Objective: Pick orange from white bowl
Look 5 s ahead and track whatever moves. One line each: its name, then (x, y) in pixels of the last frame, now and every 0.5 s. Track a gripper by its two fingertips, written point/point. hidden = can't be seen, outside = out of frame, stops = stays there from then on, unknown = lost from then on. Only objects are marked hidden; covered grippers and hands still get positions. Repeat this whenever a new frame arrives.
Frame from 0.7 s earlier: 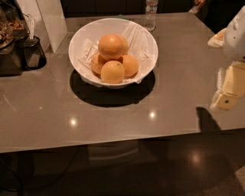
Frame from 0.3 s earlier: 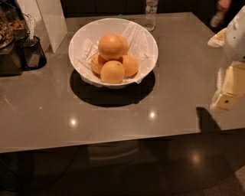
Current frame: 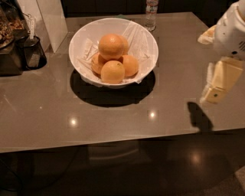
robot gripper: (204, 103)/(199, 41) (189, 90)/(183, 30) (171, 77)/(163, 19) (171, 76)/(164, 18) (158, 71)/(152, 18) (142, 67)/(137, 21) (135, 68)/(129, 28) (125, 66)/(120, 28) (118, 65)/(112, 29) (112, 64)/(107, 31) (106, 59)/(105, 36)

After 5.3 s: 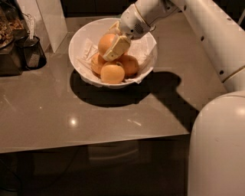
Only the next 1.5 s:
orange: (111, 46) (111, 45) (112, 41) (119, 43)
robot gripper: (106, 59)/(105, 36) (106, 58)/(105, 35) (108, 55)/(106, 30) (113, 61)/(110, 29)

